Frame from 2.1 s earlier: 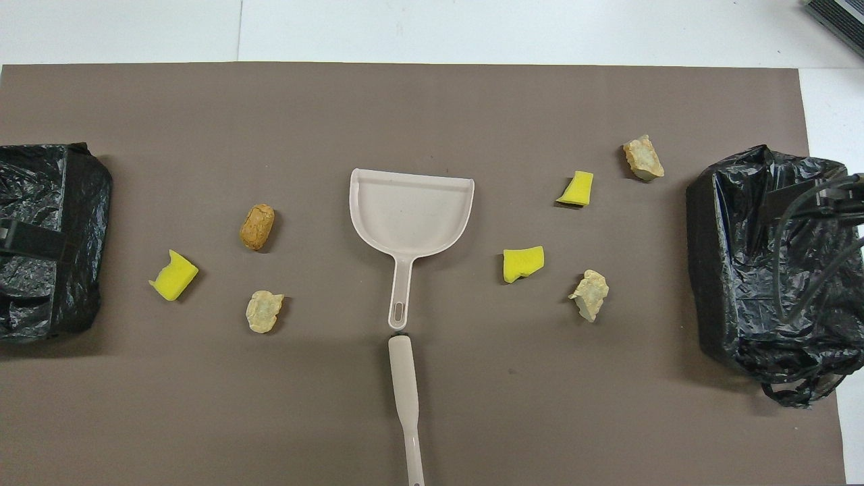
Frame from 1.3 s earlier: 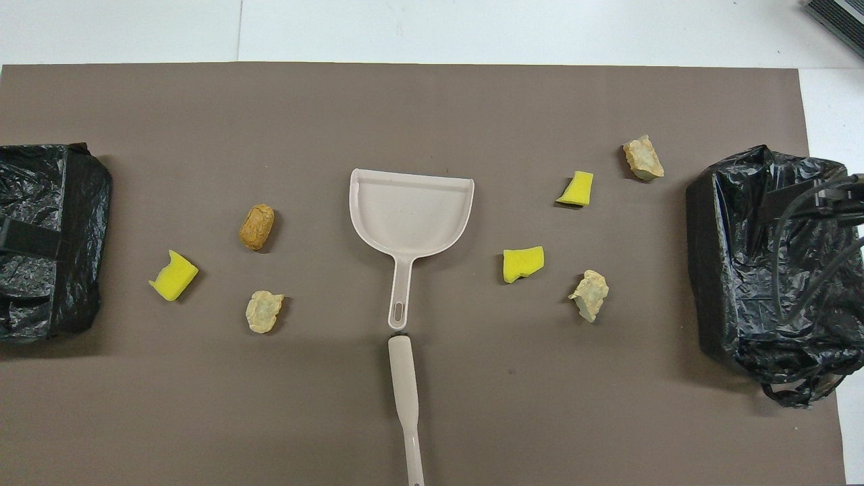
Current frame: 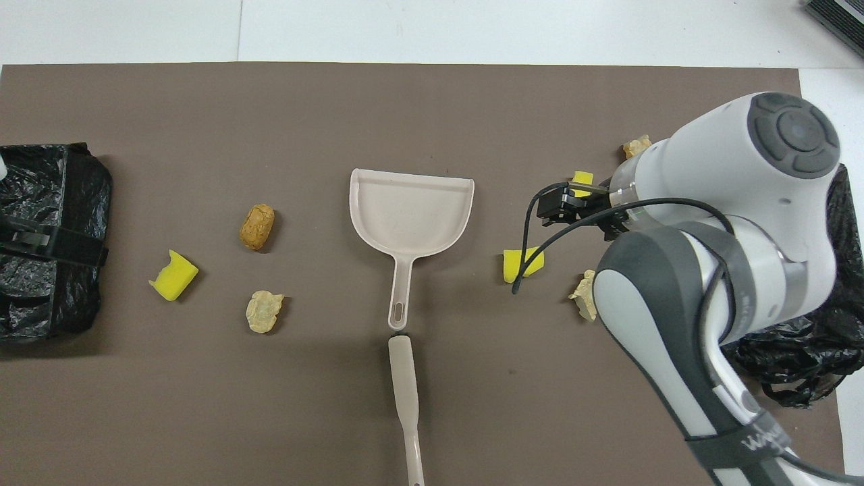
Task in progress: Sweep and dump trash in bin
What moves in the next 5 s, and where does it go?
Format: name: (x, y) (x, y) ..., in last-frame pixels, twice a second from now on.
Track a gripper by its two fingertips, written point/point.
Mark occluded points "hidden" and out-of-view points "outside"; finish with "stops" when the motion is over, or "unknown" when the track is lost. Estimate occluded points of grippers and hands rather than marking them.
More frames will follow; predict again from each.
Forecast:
beige hand brush: (406, 405) (406, 405) (406, 405) (406, 405) (406, 405) (409, 404) (370, 382) (283, 340) (192, 267) (153, 249) (130, 252)
robot's left gripper: (99, 255)/(20, 243) (233, 320)/(161, 310) (362, 433)/(296, 421) (429, 470)/(372, 464) (444, 479)/(391, 476) (424, 473)/(406, 473) (396, 470)/(381, 469) (282, 410)/(264, 410) (185, 332)/(167, 331) (137, 309)/(121, 307) (110, 316)/(94, 315)
robot's right gripper: (598, 232)/(542, 218) (535, 245)/(482, 230) (540, 243)/(487, 228) (551, 240)/(498, 226) (552, 242)/(499, 228) (552, 243)/(499, 229) (545, 241)/(492, 227) (490, 253)/(438, 242) (446, 288)/(395, 277) (423, 303)/(382, 297) (414, 295)/(395, 292)

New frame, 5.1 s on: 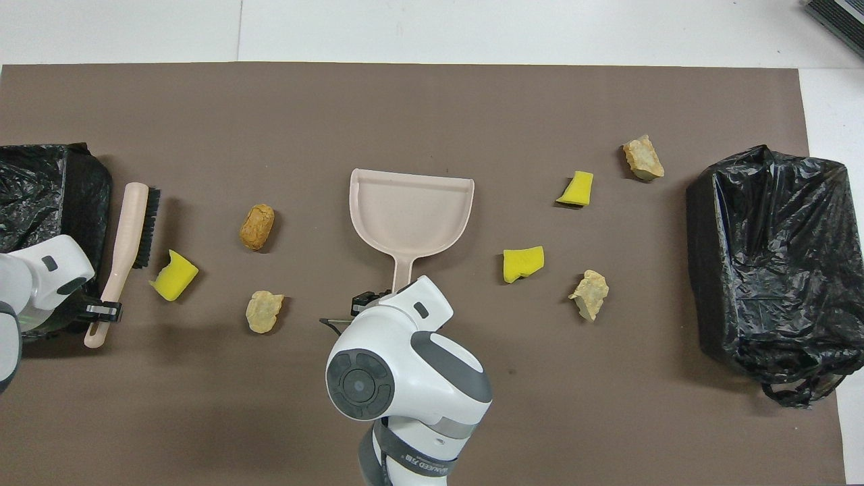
beige dustpan: (409, 224) (420, 212) (455, 185) (486, 182) (480, 211) (485, 248) (480, 282) (454, 284) (428, 272) (416, 276) (411, 286)
beige hand brush: (126, 254) (129, 265) (172, 279) (214, 271) (218, 229) (229, 218) (229, 254) (232, 278) (216, 283) (195, 309) (228, 315)
brown nugget: (258, 227) (258, 227) (259, 227) (261, 228) (263, 228) (272, 229) (286, 242) (300, 258) (297, 256) (293, 254) (301, 253)
yellow sponge piece: (174, 277) (174, 277) (208, 280) (252, 285) (254, 286) (254, 286) (261, 295) (276, 315) (277, 315) (277, 315) (293, 316)
rounded striped bread piece: (265, 311) (265, 311) (268, 312) (272, 314) (273, 315) (273, 315) (283, 319) (304, 328) (304, 328) (304, 328) (313, 334)
robot's left gripper: (112, 319)/(95, 318) (124, 335)/(109, 334) (159, 341)/(144, 338) (201, 345)/(185, 343) (202, 279)/(188, 272) (189, 259)/(178, 250) (183, 309)/(172, 300) (191, 328)/(180, 318) (160, 353)/(146, 345) (183, 377)/(166, 377) (262, 363)/(246, 367)
robot's right gripper: (412, 294)/(395, 292) (445, 254)/(426, 253) (527, 221)/(508, 227) (550, 223)/(537, 237) (559, 220)/(553, 238) (563, 223)/(564, 242) (563, 246)/(568, 264) (526, 255)/(529, 274) (497, 252)/(498, 271) (489, 268)/(490, 287) (488, 272)/(489, 290)

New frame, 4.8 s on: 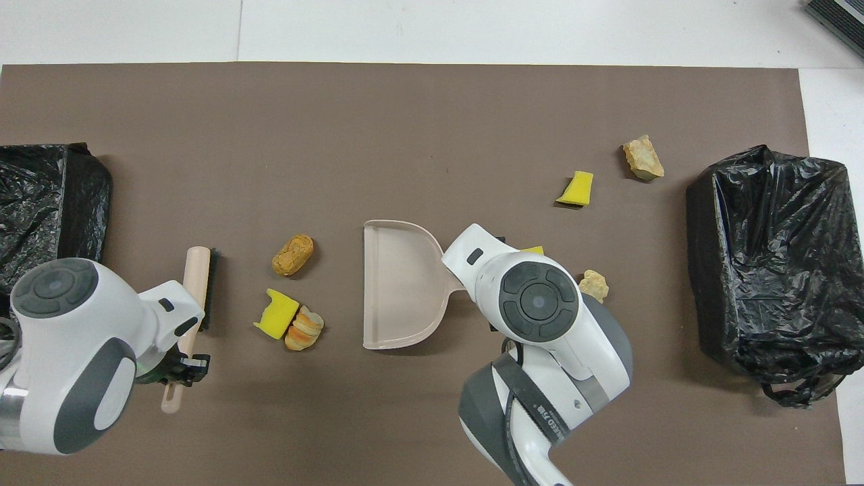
beige dustpan: (412, 283) (410, 290) (411, 291) (417, 292) (426, 293) (428, 294) (429, 295) (429, 296) (429, 296) (431, 295) (438, 294)
beige hand brush: (190, 319) (290, 308) (337, 317) (381, 343) (352, 374) (319, 395) (313, 386) (337, 342) (366, 315) (387, 320) (355, 321)
brown nugget: (293, 254) (313, 251) (340, 251) (379, 249) (385, 251) (388, 251) (389, 252) (389, 254) (393, 254) (407, 255) (426, 257)
yellow sponge piece: (277, 315) (320, 317) (347, 324) (384, 328) (401, 327) (403, 328) (404, 330) (404, 331) (411, 328) (425, 323) (420, 329)
rounded striped bread piece: (304, 328) (328, 343) (335, 351) hidden hidden (336, 364) hidden hidden hidden (420, 288) (429, 286)
robot's left gripper: (233, 372)/(216, 374) (312, 361)/(297, 364) (382, 392)/(366, 393) (411, 389)/(394, 391) (356, 445)/(339, 449) (337, 468)/(321, 478) (365, 420)/(353, 433) (391, 357)/(381, 370) (432, 368)/(419, 375) (429, 387)/(413, 390) (355, 383)/(338, 386)
robot's right gripper: (488, 272)/(489, 290) (489, 273)/(490, 291) (491, 276)/(492, 294) (491, 277)/(493, 295) (508, 276)/(509, 293) (509, 278)/(510, 296) (508, 279)/(510, 297) (508, 280)/(510, 297) (508, 280)/(510, 298) (509, 281)/(511, 299) (522, 275)/(523, 293)

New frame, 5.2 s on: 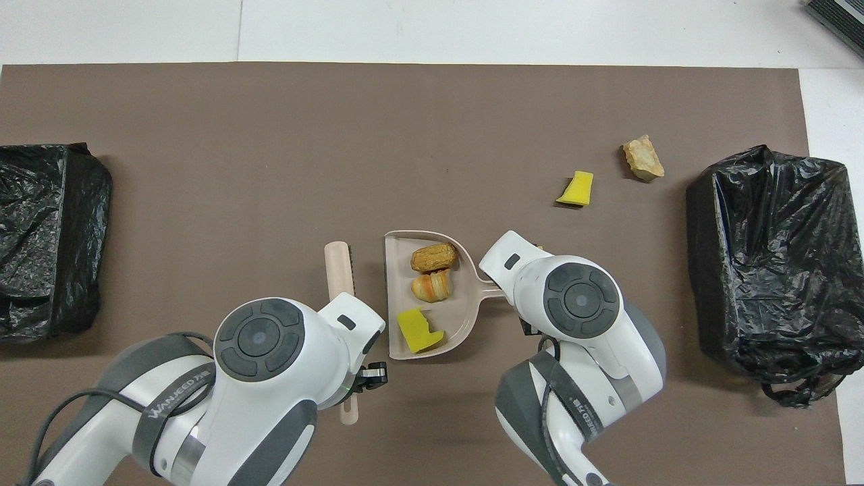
beige dustpan: (440, 293) (474, 285) (570, 277) (692, 281) (823, 281) (857, 267) (851, 269) (836, 242) (776, 213) (700, 187) (602, 177)
beige hand brush: (343, 321) (350, 354) (393, 395) (404, 412) (404, 418) stops
brown nugget: (433, 258) (465, 245) (558, 233) (679, 236) (807, 239) (802, 230) (746, 234) (736, 228) hidden (736, 228) hidden
yellow sponge piece: (419, 331) (449, 328) (542, 323) (664, 328) (795, 328) (806, 315) (778, 323) (786, 319) (786, 319) (786, 319) hidden
rounded striped bread piece: (432, 285) (462, 276) (555, 269) (676, 272) (805, 274) (810, 269) (767, 285) (751, 286) (751, 286) (751, 286) hidden
robot's left gripper: (349, 387)/(332, 389) (358, 416)/(340, 417) (406, 472)/(390, 473) outside outside (414, 443)/(359, 446) (324, 351)/(262, 349) (221, 302)/(152, 296) (161, 266)/(86, 257) (151, 250)/(76, 240) (149, 251)/(73, 241)
robot's right gripper: (529, 271)/(530, 289) (565, 266)/(566, 286) (679, 255)/(680, 276) (829, 261)/(832, 283) outside outside outside outside outside (742, 229)/(727, 245) (630, 247)/(612, 256)

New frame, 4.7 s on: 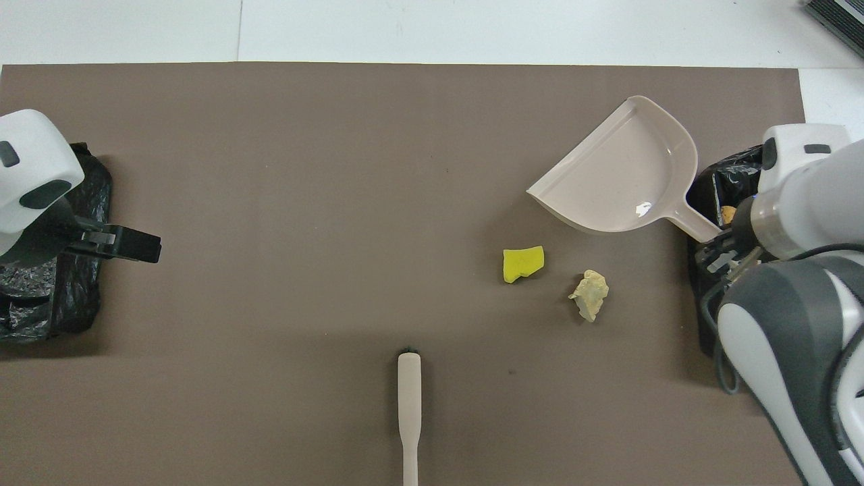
beige dustpan: (632, 177) (572, 177) (472, 184) (427, 202) (390, 216) stops
beige hand brush: (409, 418) (409, 418) (409, 418) hidden hidden hidden (409, 418) (409, 418) (409, 418) (418, 421) (526, 410)
robot's left gripper: (151, 252)/(76, 242) (148, 251)/(72, 241) (145, 252)/(69, 242) (143, 252)/(66, 242) (142, 252)/(66, 242) (142, 252)/(66, 242) (144, 253)/(68, 243) (255, 255)/(191, 239) (383, 286)/(328, 275) (407, 297)/(356, 288) (412, 307)/(362, 298)
robot's right gripper: (685, 240)/(667, 253) (576, 251)/(556, 257) (486, 267)/(467, 269) (412, 292)/(395, 292) (402, 284)/(383, 285) (421, 315)/(367, 315) (431, 413)/(376, 409) (442, 461)/(393, 460) (424, 472)/(405, 471) (446, 477)/(431, 476) (553, 464)/(537, 463)

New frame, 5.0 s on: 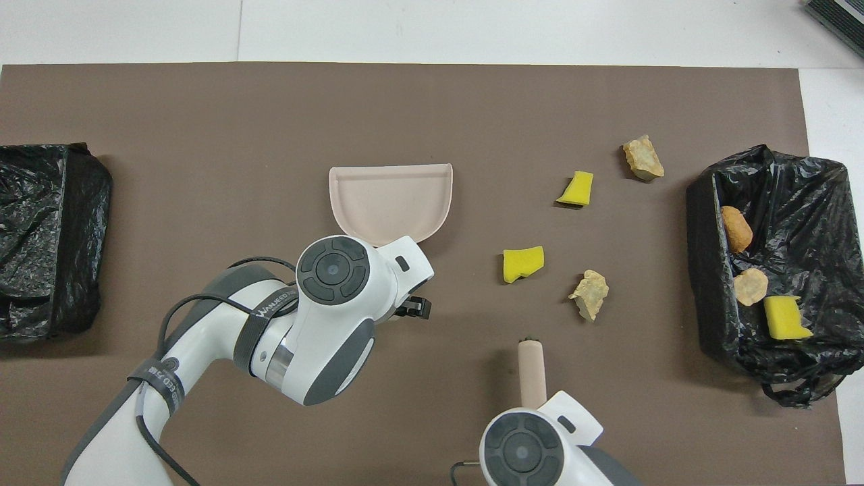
beige dustpan: (391, 217) (391, 217) (400, 207) (388, 205) (387, 247) (391, 259) (395, 267) (398, 273) stops
beige hand brush: (535, 409) (585, 374) (654, 260) (677, 189) (661, 174) (649, 182) (638, 192) (642, 192) (623, 204) (589, 225) (530, 259)
yellow sponge piece: (522, 263) (522, 263) (522, 263) (522, 263) (522, 263) (522, 263) (522, 263) (522, 263) (522, 263) (522, 263) (489, 281)
small yellow sponge wedge: (576, 189) (576, 189) (576, 189) (576, 189) (576, 189) (565, 200) (551, 212) (541, 221) (541, 221) (539, 222) (488, 243)
angular striped bread chunk: (643, 158) (643, 158) (643, 158) (643, 158) hidden hidden hidden (594, 181) (584, 185) (561, 196) (507, 224)
robot's left gripper: (412, 307)/(362, 298) (415, 295)/(367, 285) (392, 277)/(374, 272) (357, 268)/(342, 258) (328, 289)/(319, 274) (315, 297)/(310, 280) (324, 294)/(319, 277) (323, 299)/(319, 282) stops
robot's right gripper: (560, 460)/(543, 459) (632, 391)/(615, 391) (678, 303)/(661, 306) (706, 220)/(690, 226) (688, 201)/(674, 207) (633, 240)/(619, 245) (604, 265)/(589, 269) (678, 225)/(662, 230) (647, 235)/(633, 241) (584, 273)/(570, 275) (520, 308)/(506, 308)

